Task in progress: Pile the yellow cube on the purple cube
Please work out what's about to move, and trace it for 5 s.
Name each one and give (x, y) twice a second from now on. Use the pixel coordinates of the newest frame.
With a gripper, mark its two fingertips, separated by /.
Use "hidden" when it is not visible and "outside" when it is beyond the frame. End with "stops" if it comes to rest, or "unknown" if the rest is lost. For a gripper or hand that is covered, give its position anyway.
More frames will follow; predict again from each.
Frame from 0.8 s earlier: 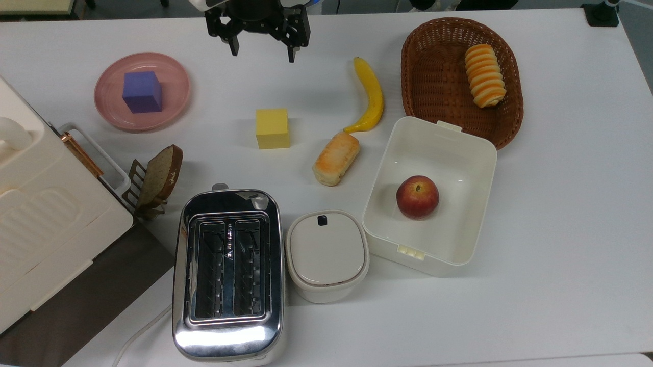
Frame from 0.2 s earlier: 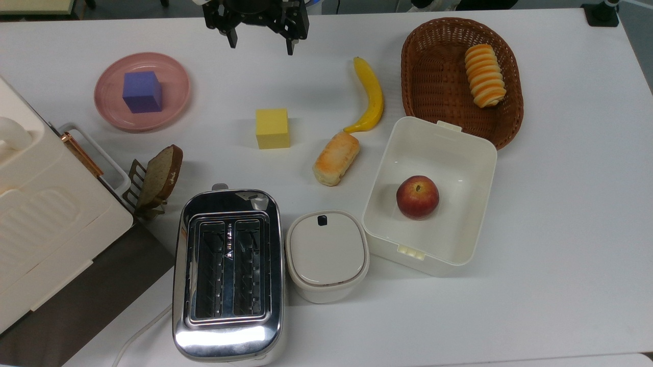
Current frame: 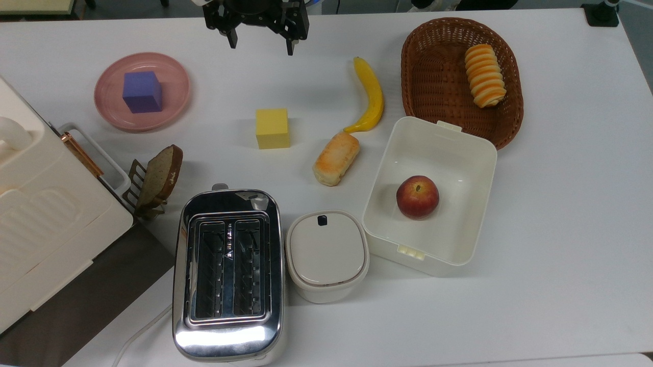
yellow cube: (272, 128) (272, 128) (272, 128) (272, 128) (273, 128) (250, 113) (183, 89) (137, 73) stops
gripper: (236, 43)/(288, 49) (238, 45)/(289, 49) (238, 85)/(284, 88) (249, 117)/(292, 118) (257, 132)/(293, 133) (244, 115)/(273, 117) (167, 94)/(198, 97) (119, 74)/(149, 76) (118, 71)/(146, 71) (112, 72)/(152, 71) (105, 67)/(148, 67)

